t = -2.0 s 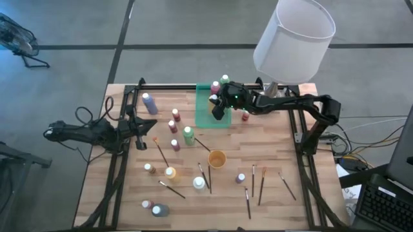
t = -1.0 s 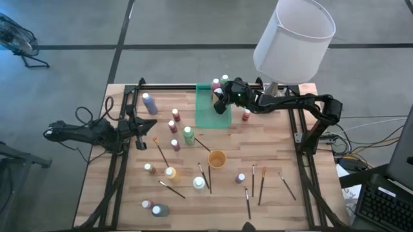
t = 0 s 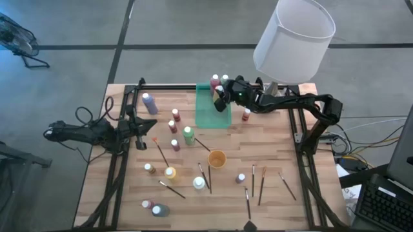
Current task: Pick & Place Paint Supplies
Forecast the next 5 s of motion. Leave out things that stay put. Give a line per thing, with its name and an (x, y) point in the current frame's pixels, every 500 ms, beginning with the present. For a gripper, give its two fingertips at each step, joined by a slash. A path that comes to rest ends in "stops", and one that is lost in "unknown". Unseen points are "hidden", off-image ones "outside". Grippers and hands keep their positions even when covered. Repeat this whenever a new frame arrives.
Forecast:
robot's right gripper: (216, 89)/(219, 86) (221, 89)/(224, 87) (223, 86)/(226, 84) (223, 87)/(226, 84) (220, 87)/(226, 82) (218, 86)/(223, 80) (220, 101)/(222, 97) (225, 122)/(225, 120) (236, 142)/(236, 142) (254, 147)/(254, 147) (270, 156)/(270, 156)

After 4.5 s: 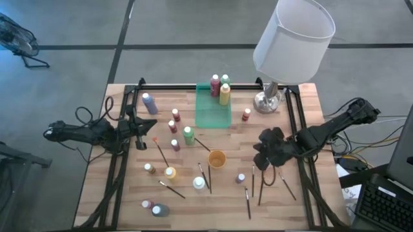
orange-bristled paintbrush: (262, 186) (262, 186) (262, 186) (262, 186) (262, 186) (262, 186) (270, 186) (273, 187) (268, 172) (256, 150) (237, 136)
robot's right gripper: (254, 147)/(254, 147) (270, 156)/(270, 156) (272, 160)/(273, 160) (263, 166)/(269, 165) (262, 169)/(269, 168) (263, 169)/(267, 169) (264, 169)/(265, 169) (264, 169)/(264, 169) (260, 158)/(260, 158) (251, 132)/(251, 132) (231, 126)/(231, 126)

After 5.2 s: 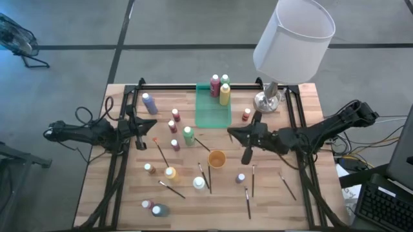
orange-bristled paintbrush: (229, 133) (224, 147) (217, 150) (216, 152) (216, 153) (213, 154) (213, 155) stops
robot's right gripper: (228, 129)/(228, 129) (227, 143)/(227, 142) (217, 147)/(217, 147) (215, 150)/(215, 150) (217, 150)/(217, 150) (211, 150)/(211, 150) (210, 151)/(210, 151) (212, 152)/(212, 152) (212, 153)/(212, 153) (212, 155)/(212, 150) (220, 145)/(220, 136)

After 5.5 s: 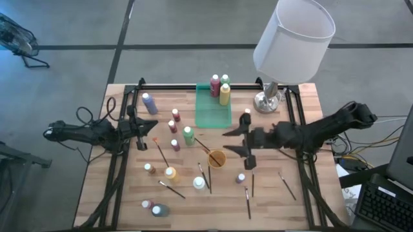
thin dark paintbrush: (287, 186) (287, 186) (287, 186) (287, 186) (287, 186) (287, 186) (287, 186) (287, 186) (287, 186) (285, 186) (279, 181)
robot's right gripper: (223, 146)/(222, 136) (231, 154)/(232, 148) (264, 166)/(269, 160) (273, 167)/(277, 163) (277, 167)/(281, 164) (276, 171)/(281, 167) (277, 174)/(281, 171) (277, 175)/(280, 173) (278, 174)/(279, 174) (278, 174)/(278, 174) (271, 171)/(271, 171)

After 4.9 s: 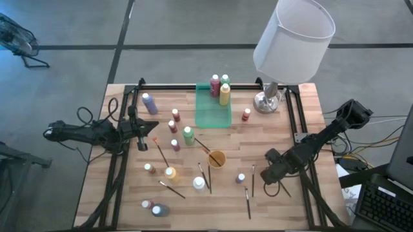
thin dark paintbrush: (281, 183) (271, 173) (253, 161) (234, 148) (222, 142) (220, 146) (218, 150) (212, 154) (213, 154) stops
robot's right gripper: (272, 172)/(272, 172) (262, 162)/(262, 162) (248, 148)/(248, 148) (230, 134)/(230, 134) (221, 138)/(221, 138) (219, 141)/(219, 141) (218, 147)/(218, 147) (211, 152)/(211, 152) (212, 152)/(212, 152) (217, 150)/(217, 150) (213, 151)/(213, 151)

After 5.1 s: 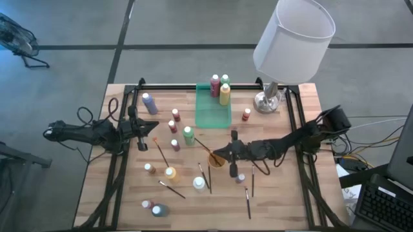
robot's right gripper: (213, 152)/(213, 152) (213, 153)/(213, 153) (213, 154)/(213, 152) (215, 153)/(215, 146) (224, 148)/(225, 142) (246, 146)/(251, 140) (255, 149)/(264, 146) (253, 157)/(261, 154) (252, 166)/(261, 163) (250, 161)/(257, 158) (245, 166)/(252, 163)

